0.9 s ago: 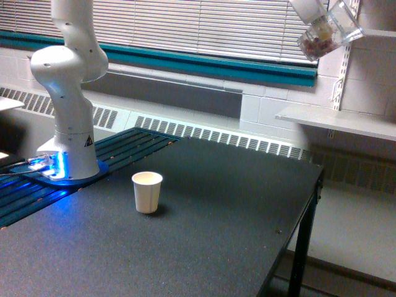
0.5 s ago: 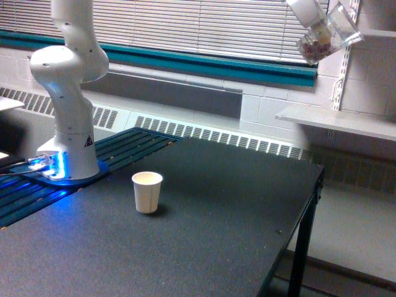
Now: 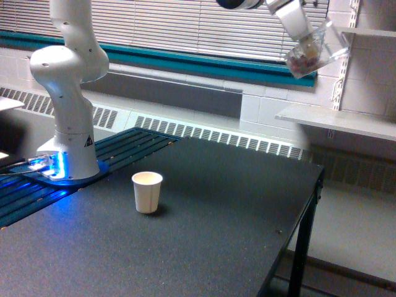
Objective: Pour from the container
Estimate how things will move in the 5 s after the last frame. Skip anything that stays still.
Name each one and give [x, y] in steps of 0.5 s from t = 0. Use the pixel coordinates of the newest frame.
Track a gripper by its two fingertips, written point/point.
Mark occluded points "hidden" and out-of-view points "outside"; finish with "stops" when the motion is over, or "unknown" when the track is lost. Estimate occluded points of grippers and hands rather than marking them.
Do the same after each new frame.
clear plastic jar: [317, 50] [285, 71] [254, 93] [226, 105] [202, 116] [186, 123] [171, 128] [159, 131] [152, 130] [142, 127] [136, 126]
small red candies: [303, 64] [271, 84] [239, 105] [213, 117] [189, 126] [172, 132] [157, 135] [145, 136] [138, 134] [129, 132] [123, 130]
gripper: [314, 53]/[314, 52] [282, 76]/[283, 76] [253, 95]/[253, 95] [224, 109]/[225, 109] [202, 119]/[203, 119] [183, 129]/[184, 129] [170, 131]/[171, 131] [159, 132]/[161, 132] [151, 132]/[153, 131] [141, 128]/[143, 128] [135, 127]/[137, 127]

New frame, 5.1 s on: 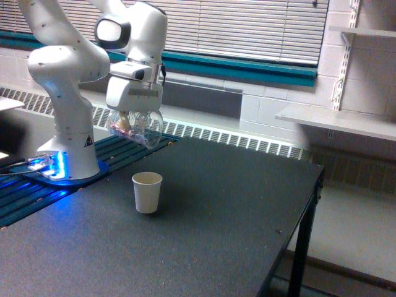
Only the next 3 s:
clear plastic jar: [135, 126] [132, 128] [129, 131] [127, 133] [126, 133] stops
small red candies: [122, 130] [120, 131] [118, 133] [121, 137] [120, 138] [137, 150] hidden
gripper: [134, 127]/[136, 127] [132, 128]/[133, 128] [128, 131]/[130, 131] [125, 133]/[127, 133] [125, 134]/[127, 134] [123, 134]/[124, 134] [122, 134]/[124, 134]

